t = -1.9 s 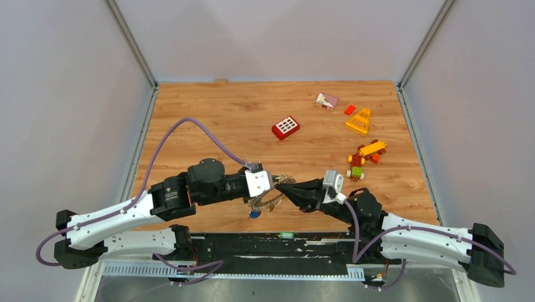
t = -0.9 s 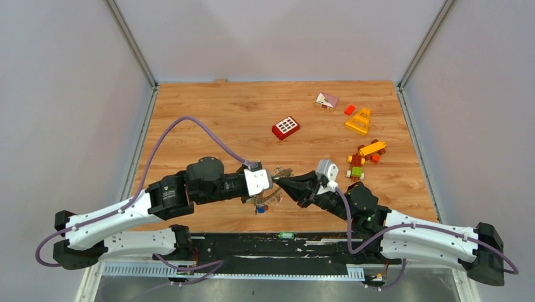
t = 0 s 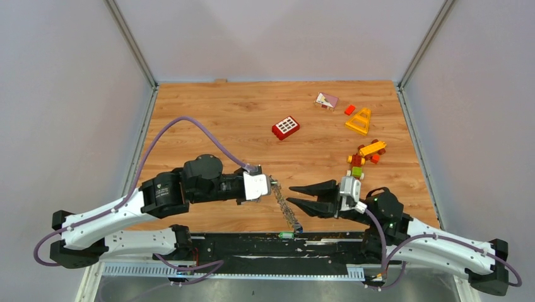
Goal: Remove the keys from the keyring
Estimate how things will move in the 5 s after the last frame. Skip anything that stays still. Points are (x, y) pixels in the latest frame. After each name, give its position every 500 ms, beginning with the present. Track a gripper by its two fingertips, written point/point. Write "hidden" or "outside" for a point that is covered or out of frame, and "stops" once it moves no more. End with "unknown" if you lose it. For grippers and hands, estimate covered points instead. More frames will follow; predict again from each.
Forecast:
large metal keyring with keys: (285, 207) (271, 215) (257, 223) (270, 227) (265, 222) (261, 224) (258, 224) (257, 225) (257, 224) (261, 214) (263, 212)
green-headed key: (271, 182) (268, 194) (265, 205) hidden hidden hidden hidden hidden hidden (254, 198) (257, 197)
robot's left gripper: (273, 183)/(273, 183) (266, 199)/(266, 199) (256, 212)/(256, 212) (251, 210)/(251, 210) (250, 206)/(250, 206) (252, 203)/(252, 203) (252, 203)/(252, 203) (252, 204)/(252, 204) (252, 203)/(252, 203) (251, 197)/(251, 197) (253, 194)/(253, 194)
robot's right gripper: (286, 197)/(288, 188) (287, 196)/(288, 190) (282, 201)/(283, 193) (269, 195)/(270, 189) (264, 203)/(264, 196) (260, 208)/(260, 199) (258, 211)/(257, 204) (256, 211)/(256, 205) (256, 208)/(256, 206) (259, 202)/(259, 200) (265, 197)/(265, 195)

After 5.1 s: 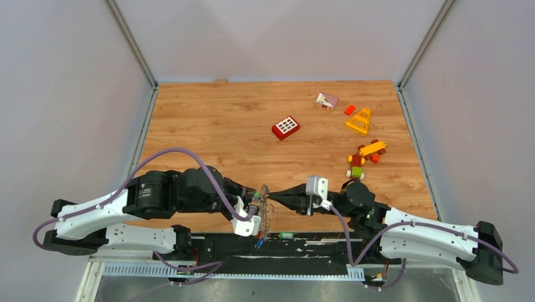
large metal keyring with keys: (263, 213) (272, 208) (281, 201) (280, 201) (285, 198) (291, 196) (288, 195) (294, 193) (291, 190) (295, 186) (294, 190)
green-headed key: (257, 196) (264, 192) (270, 190) (275, 188) (278, 188) (282, 188) (275, 189) (267, 186) hidden hidden hidden
robot's left gripper: (254, 193)/(254, 193) (261, 191)/(261, 191) (267, 189)/(267, 189) (274, 189)/(274, 189) (278, 188)/(278, 188) (281, 188)/(281, 188) (274, 188)/(274, 188) (261, 189)/(261, 189) (242, 189)/(257, 199) (234, 184)/(255, 193) (232, 185)/(254, 194)
robot's right gripper: (267, 195)/(268, 193) (275, 189)/(275, 188) (282, 185)/(283, 183) (285, 181)/(285, 180) (286, 179)/(286, 178) (287, 178)/(288, 177) (295, 176)/(296, 175) (299, 176)/(300, 175) (296, 176)/(297, 176) (305, 168)/(306, 168) (308, 173)/(316, 171)

